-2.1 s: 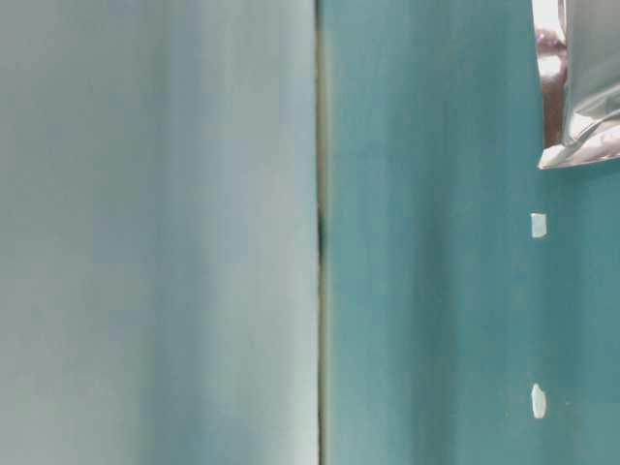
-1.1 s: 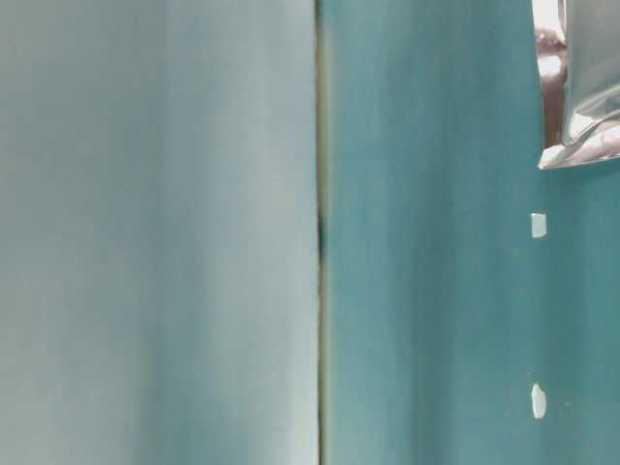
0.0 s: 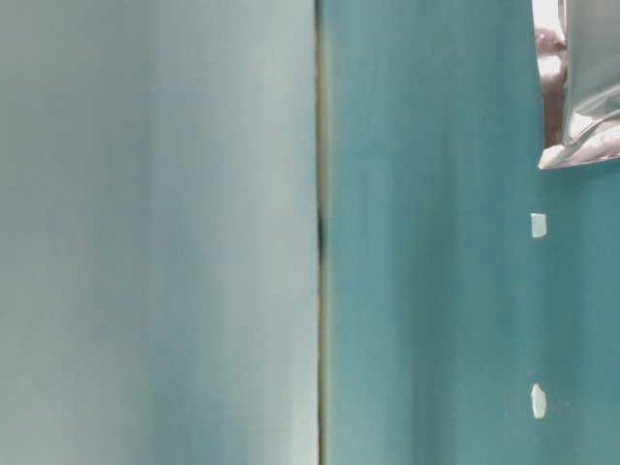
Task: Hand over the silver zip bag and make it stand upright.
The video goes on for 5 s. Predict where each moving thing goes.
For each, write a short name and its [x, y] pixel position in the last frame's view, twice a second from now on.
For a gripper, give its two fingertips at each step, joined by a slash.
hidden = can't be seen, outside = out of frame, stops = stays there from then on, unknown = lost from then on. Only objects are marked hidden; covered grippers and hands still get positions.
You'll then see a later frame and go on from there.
silver zip bag: [596, 63] [596, 63] [596, 63] [596, 63] [596, 63] [596, 63] [592, 56] [585, 49] [579, 53] [493, 29] [407, 4]

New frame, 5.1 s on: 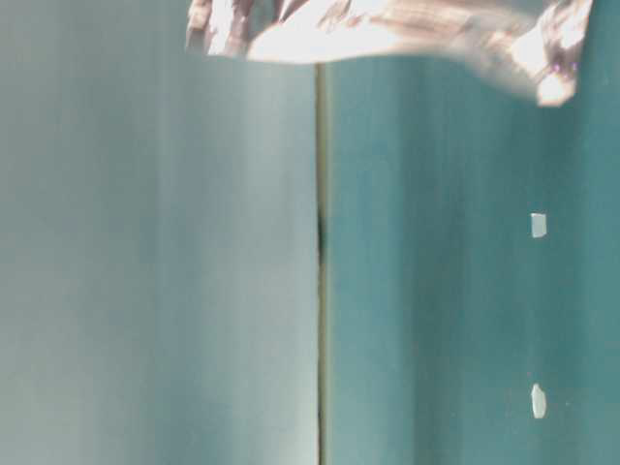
silver zip bag: [391, 0] [330, 94] [337, 169] [351, 188] [363, 195] [375, 201] [377, 204] [376, 205] stops
left gripper: outside [214, 95]/[213, 91] [231, 150]/[229, 146] [246, 172]/[244, 168] [260, 182]/[258, 178] [274, 192]/[272, 188] [276, 196]/[274, 192] [275, 200]/[273, 196] [275, 204]/[273, 200] [276, 206]/[274, 202] [279, 206]/[277, 202]
right gripper: outside outside outside outside outside outside outside outside [467, 232]/[431, 242] [465, 198]/[429, 211] [468, 190]/[443, 199]

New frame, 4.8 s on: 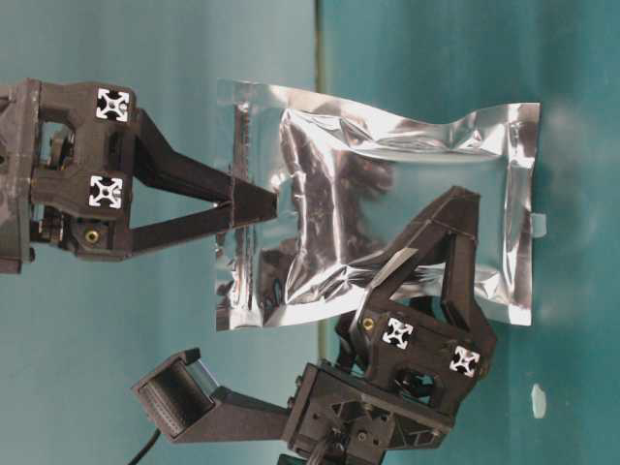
left gripper: [277, 206]/[275, 202] [281, 204]/[280, 200] [284, 201]/[283, 199] [291, 205]/[280, 204] [286, 201]/[259, 201] [189, 137]/[184, 129] [127, 84]/[135, 65] [104, 71]/[105, 41] [99, 71]/[100, 40] stops
right gripper: [467, 190]/[434, 201] [469, 190]/[453, 197] [472, 190]/[464, 195] [472, 190]/[465, 194] stops

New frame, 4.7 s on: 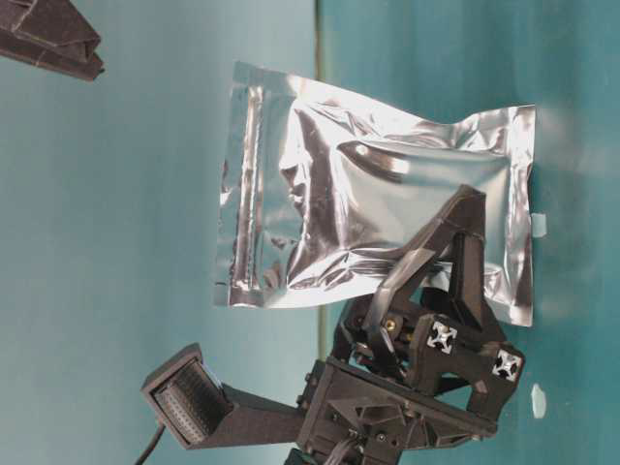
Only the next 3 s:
left gripper: [99, 70]/[99, 39] [99, 69]/[99, 37] [99, 68]/[99, 35] [101, 67]/[101, 32] [105, 65]/[105, 28] [108, 62]/[107, 26] [108, 58]/[108, 21]

